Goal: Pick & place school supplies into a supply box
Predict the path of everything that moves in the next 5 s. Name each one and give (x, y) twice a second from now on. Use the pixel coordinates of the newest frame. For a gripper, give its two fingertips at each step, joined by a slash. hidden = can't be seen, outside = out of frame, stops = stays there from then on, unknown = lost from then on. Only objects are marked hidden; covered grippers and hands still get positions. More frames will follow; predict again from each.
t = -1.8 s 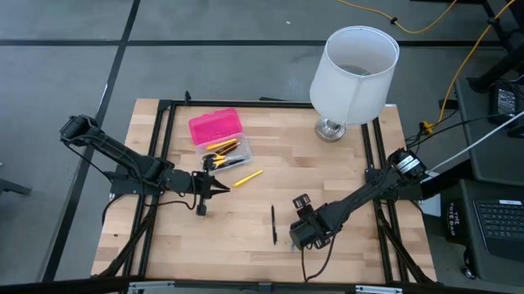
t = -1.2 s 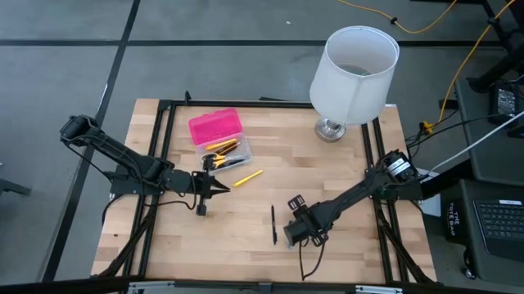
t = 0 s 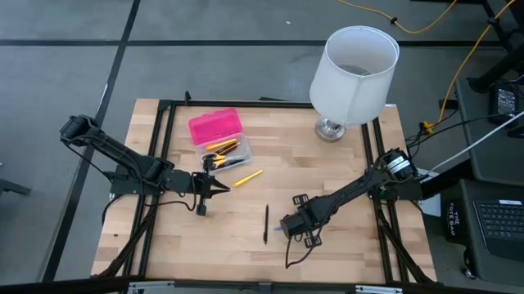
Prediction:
blue pen: (292, 227) (294, 231) (285, 207) (277, 185) (274, 178) (273, 172) (274, 172) (271, 174) (265, 175) stops
robot's left gripper: (230, 189)/(230, 190) (230, 189)/(230, 190) (230, 189)/(230, 190) (230, 189)/(230, 190) (231, 187)/(231, 188) (234, 177)/(234, 180) (248, 166)/(249, 175) (260, 166)/(261, 176) (264, 169)/(264, 180) (264, 170)/(264, 179) (264, 174)/(264, 175)
robot's right gripper: (305, 226)/(305, 225) (306, 230)/(305, 229) (294, 210)/(294, 210) (279, 185)/(278, 184) (275, 177)/(275, 176) (275, 172)/(275, 171) (274, 173)/(274, 172) (271, 177)/(271, 176) (261, 176)/(261, 175) stops

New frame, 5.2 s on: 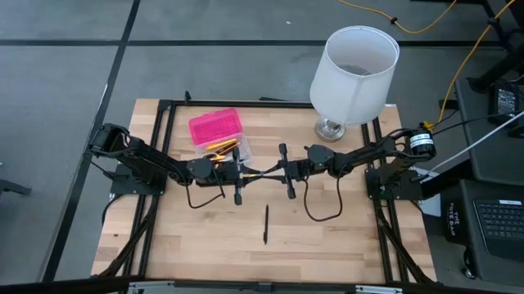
blue pen: (262, 175) (259, 171) (236, 160) (226, 155) (221, 152) stops
robot's left gripper: (264, 174)/(264, 175) (260, 171)/(260, 172) (236, 159)/(237, 160) (223, 155)/(223, 155) (217, 150)/(218, 150) (215, 147)/(215, 147) (216, 146)/(217, 149) (225, 151)/(226, 155) (243, 167)/(243, 171) (248, 175)/(248, 179) (252, 175)/(253, 182)
robot's right gripper: (261, 177)/(261, 174) (263, 175)/(262, 167) (265, 172)/(264, 163) (264, 166)/(264, 166) (264, 167)/(264, 166) (264, 166)/(264, 166) (264, 167)/(264, 166) (264, 168)/(264, 166) (264, 168)/(264, 166) (264, 168)/(264, 166) (264, 161)/(264, 159)

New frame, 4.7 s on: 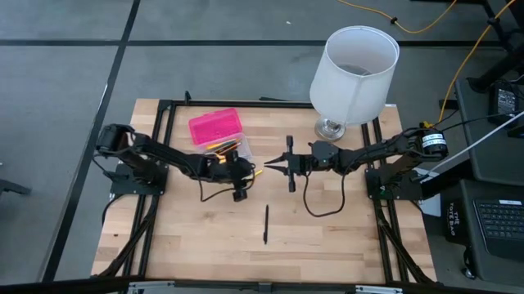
yellow marker: (248, 178) (248, 178) (248, 178) (247, 181) (246, 183) (241, 179) (235, 172) (232, 170) (231, 163) (226, 151) (222, 149)
robot's left gripper: (250, 174)/(252, 179) (247, 175)/(249, 183) (244, 177)/(246, 184) (244, 180)/(246, 185) (244, 185)/(244, 186) (239, 178)/(239, 179) (234, 173)/(234, 174) (231, 171)/(231, 172) (231, 163)/(231, 164) (225, 152)/(225, 153) (221, 151)/(222, 151)

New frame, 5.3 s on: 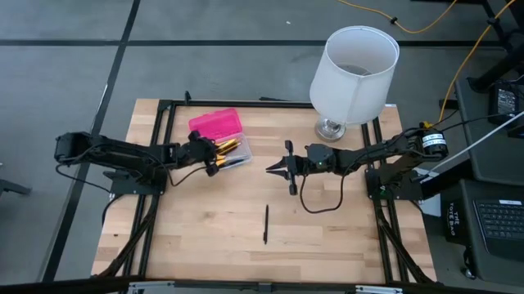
robot's left gripper: (220, 148)/(220, 149) (218, 146)/(220, 148) (218, 144)/(220, 148) (220, 145)/(222, 149) (223, 152)/(224, 156) (224, 171)/(224, 171) (222, 181)/(222, 181) stops
robot's right gripper: (266, 171)/(266, 170) (266, 172)/(266, 170) (266, 172)/(266, 170) (267, 172)/(266, 170) (267, 172)/(267, 170) (267, 172)/(267, 170) (270, 195)/(270, 194) (268, 214)/(268, 214) (263, 223)/(263, 222) (270, 222)/(266, 219) (269, 215)/(264, 213)

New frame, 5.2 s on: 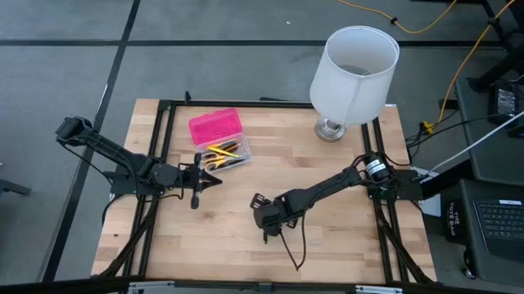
black pen: (266, 225) (266, 225) (269, 224) (264, 221) (263, 213) (263, 201) (263, 189) (260, 172) (257, 169) (255, 172) (255, 173)
robot's left gripper: (222, 182)/(222, 182) (222, 182)/(222, 182) (222, 182)/(222, 182) (222, 181)/(222, 182) (222, 181)/(222, 182) (222, 182)/(222, 182) (221, 180)/(221, 181) (221, 177)/(221, 177) (225, 166)/(225, 169) (233, 166)/(234, 175) (250, 170)/(250, 180)
robot's right gripper: (270, 214)/(265, 211) (271, 216)/(266, 214) (273, 214)/(268, 210) (274, 215)/(272, 213) (273, 215)/(272, 213) (273, 210)/(273, 209) (272, 187)/(272, 186) (264, 175)/(264, 174) (254, 166)/(254, 165) (252, 174)/(252, 173) (251, 175)/(251, 174)

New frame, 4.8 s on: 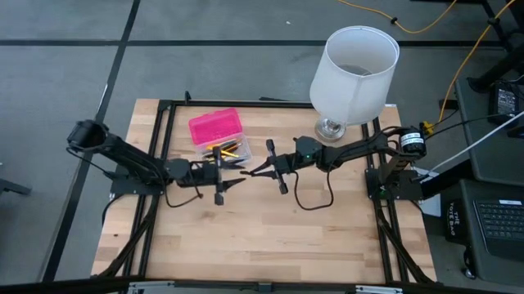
black pen: (255, 173) (255, 173) (254, 172) (247, 169) (228, 158) (219, 149) (216, 148) (217, 147) (219, 151) (221, 156) (223, 159)
robot's left gripper: (244, 168)/(245, 178) (252, 170)/(253, 179) (253, 169)/(253, 171) (250, 168)/(250, 170) (230, 156)/(231, 157) (220, 146)/(221, 147) (215, 147)/(216, 148) (214, 145)/(215, 147) (215, 147)/(216, 149) (214, 147)/(216, 151) (215, 150)/(217, 154)

